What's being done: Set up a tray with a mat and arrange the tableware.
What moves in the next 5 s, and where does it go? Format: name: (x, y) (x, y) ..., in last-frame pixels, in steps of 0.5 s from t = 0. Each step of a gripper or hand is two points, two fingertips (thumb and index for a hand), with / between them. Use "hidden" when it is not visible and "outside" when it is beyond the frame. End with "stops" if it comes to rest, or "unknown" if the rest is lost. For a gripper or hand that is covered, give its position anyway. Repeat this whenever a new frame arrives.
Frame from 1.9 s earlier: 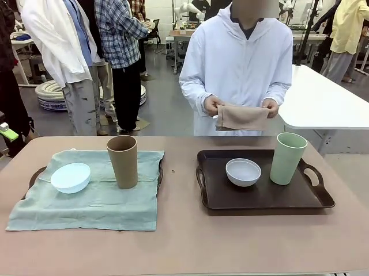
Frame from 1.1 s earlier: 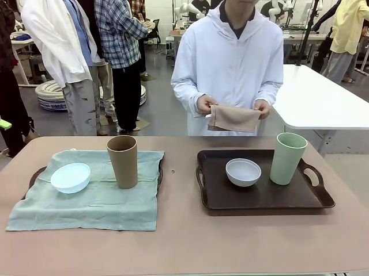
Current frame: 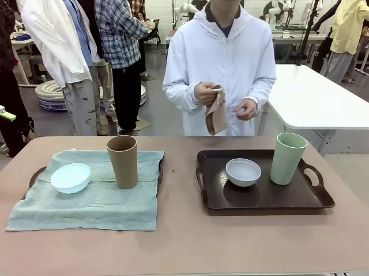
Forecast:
beige cloth mat: (216, 113) (233, 105) (237, 113) (245, 119) (238, 119) (237, 121) (239, 121) (246, 116) (240, 114) (224, 93) (228, 105)
hand on the left: (216, 85)/(218, 91) (231, 85)/(233, 89) (235, 95)/(236, 99) (244, 91)/(244, 99) (242, 90)/(241, 99) (240, 94)/(240, 102) (226, 94)/(223, 101) (206, 91)/(202, 96) (211, 79)/(208, 83) (211, 49)/(212, 40) (232, 60)/(234, 52)
hand on the right: (234, 110)/(236, 116) (245, 93)/(249, 105) (252, 94)/(249, 100) (253, 94)/(252, 101) (247, 92)/(249, 100) (244, 94)/(247, 100) (258, 93)/(261, 97) (284, 87)/(292, 91) (280, 101)/(285, 105) (245, 113)/(247, 118) (246, 80)/(244, 85)
robot's left gripper: (16, 121)/(6, 146) (16, 121)/(6, 146) (27, 116)/(17, 140) (86, 102)/(66, 120) (133, 115)/(106, 125) (161, 133)/(135, 140) (162, 133)/(135, 140) (187, 123)/(158, 125) (202, 142)/(175, 140) (202, 140)/(176, 139) (201, 138)/(175, 138)
robot's right gripper: outside outside outside outside outside outside outside (363, 148)/outside (351, 145)/outside (351, 145)/outside (346, 145)/(366, 157)

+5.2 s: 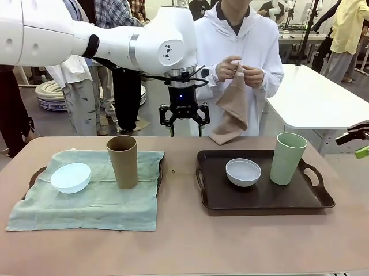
beige cloth mat: (232, 108) (233, 112) (236, 112) (238, 112) (238, 113) (238, 113) (238, 114) (238, 113) (237, 110) (237, 106) (237, 102)
green cup: (287, 158) (287, 158) (287, 158) (285, 158) (283, 159) (281, 158) stops
hand on the left: (237, 67)/(241, 58) (242, 72)/(250, 62) (243, 74)/(244, 72) (243, 76)/(240, 80) (240, 80)/(239, 84) (238, 83)/(238, 88) (238, 85)/(238, 89) (235, 83)/(235, 89) (219, 79)/(219, 84) (204, 74)/(204, 80) (192, 67)/(192, 72)
hand on the right: (243, 67)/(243, 72) (244, 71)/(244, 79) (246, 73)/(246, 79) (245, 76)/(247, 81) (246, 79)/(247, 85) (248, 82)/(247, 87) (247, 84)/(246, 90) (248, 83)/(247, 89) (263, 80)/(263, 87) (277, 78)/(278, 85) (291, 71)/(291, 79)
robot's left gripper: (201, 136)/(175, 136) (207, 145)/(182, 144) (220, 153)/(195, 150) (229, 157)/(203, 154) (234, 161)/(208, 157) (237, 167)/(211, 162) (239, 168)/(213, 163) (239, 170)/(213, 165) (241, 172)/(216, 169) (233, 172)/(229, 172) (236, 173)/(228, 172)
robot's right gripper: (339, 144)/(357, 156) (322, 132)/(335, 147) (314, 137)/(325, 153) (299, 146)/(311, 161) (294, 150)/(305, 164) (287, 149)/(294, 164) (282, 152)/(290, 166) (280, 152)/(287, 167) (274, 160)/(281, 174) (270, 169)/(272, 171) (271, 166)/(274, 173)

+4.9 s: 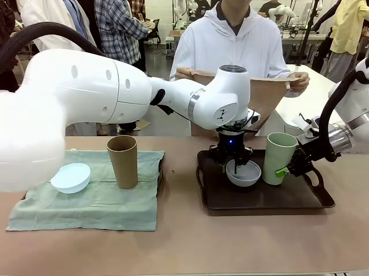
beige cloth mat: (236, 103) (238, 92) (235, 90) (232, 94) (234, 99) (251, 139) (264, 162) (268, 184) (268, 191) stops
gray bowl: (243, 172) (248, 172) (254, 155) (263, 136) (272, 121) (272, 121) (272, 122) (272, 121) (272, 122) (271, 123) (262, 134)
green cup: (279, 158) (281, 158) (308, 130) (332, 106) (343, 98) (344, 97) (343, 97) (343, 97) (343, 97) (343, 97) (334, 112)
hand on the left: (191, 71)/(192, 76) (195, 48)/(194, 54) (190, 43)/(188, 49) (188, 49)/(187, 55) (194, 60)/(192, 67) (209, 121)/(205, 126) (213, 157)/(210, 163) (210, 175)/(205, 187) (203, 164)/(197, 177) (197, 146)/(193, 152) (189, 140)/(185, 144)
hand on the right: (289, 76)/(290, 83) (300, 50)/(295, 57) (297, 44)/(292, 50) (296, 48)/(292, 55) (304, 57)/(300, 64) (338, 131)/(334, 136) (349, 158)/(352, 162) (340, 179)/(348, 186) (314, 167)/(322, 174) (286, 143)/(292, 145) (267, 139)/(271, 142)
robot's left gripper: (237, 173)/(226, 172) (233, 171)/(232, 171) (232, 164)/(231, 164) (248, 127)/(247, 127) (251, 119)/(250, 119) (251, 120)/(250, 119) (251, 120)/(250, 119) (251, 120)/(250, 119) (251, 120)/(250, 119) (251, 120)/(249, 120) (237, 137)/(236, 137)
robot's right gripper: (271, 165)/(275, 174) (272, 167)/(275, 172) (287, 143)/(294, 156) (326, 107)/(338, 122) (329, 106)/(341, 120) (330, 106)/(341, 120) (329, 105)/(341, 120) (329, 105)/(341, 120) (329, 105)/(341, 120) (329, 105)/(341, 120) (318, 120)/(329, 135)

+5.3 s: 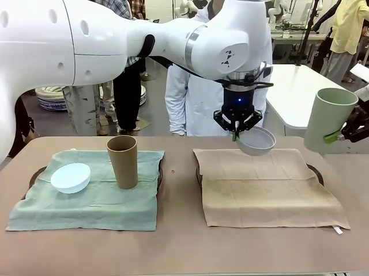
gray bowl: (256, 141) (251, 143) (248, 148) (245, 158) (242, 164) (242, 168) stops
green cup: (329, 120) (319, 130) (306, 139) (295, 149) (291, 156) (288, 158) (286, 160) stops
hand on the left: (184, 136)/(180, 140) (188, 136)/(185, 139) (190, 135)/(186, 139) (185, 134)/(181, 139) (178, 134)/(174, 139) (176, 135)/(173, 139) (176, 135)/(173, 139) (177, 135)/(173, 139) (179, 135)/(176, 139) (185, 134)/(181, 139) (189, 134)/(186, 139)
hand on the right: (255, 136)/(258, 140) (257, 136)/(260, 139) (257, 135)/(260, 139) (251, 134)/(255, 138) (243, 134)/(246, 137) (240, 133)/(244, 136) (240, 133)/(243, 136) (240, 133)/(244, 136) (242, 133)/(246, 136) (248, 134)/(252, 137) (253, 135)/(256, 138)
robot's left gripper: (238, 140)/(236, 140) (235, 142)/(234, 142) (232, 149)/(231, 149) (229, 159)/(228, 159) (228, 164)/(226, 164) (230, 168)/(223, 169) (238, 166)/(217, 166) (236, 160)/(216, 160) (233, 132)/(203, 126) (223, 105)/(191, 99) (214, 101)/(180, 95)
robot's right gripper: (315, 127)/(326, 141) (311, 131)/(322, 145) (293, 147)/(302, 160) (285, 157)/(293, 170) (281, 160)/(289, 174) (278, 163)/(285, 178) (287, 158)/(296, 175) (321, 141)/(329, 157) (337, 122)/(329, 133) (347, 118)/(325, 129) (348, 114)/(325, 123)

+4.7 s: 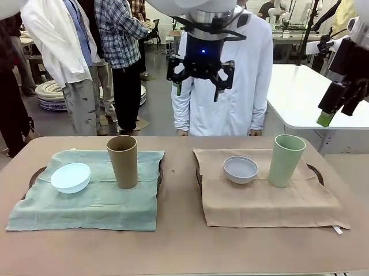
hand on the right: (251, 134)/(254, 137) (255, 135)/(258, 139) stops
robot's left gripper: (215, 100)/(182, 94) (216, 103)/(182, 97) (216, 102)/(182, 97) (216, 102)/(182, 97) (212, 101)/(178, 97) (168, 103)/(136, 103) (120, 92)/(93, 103) (93, 102)/(73, 120) (93, 105)/(73, 123) (65, 98)/(50, 122) outside
robot's right gripper: (348, 115)/(324, 125) (348, 114)/(325, 124) (347, 114)/(324, 124) (347, 114)/(324, 124) (348, 116)/(325, 125) (364, 135)/(334, 133) outside outside outside outside outside

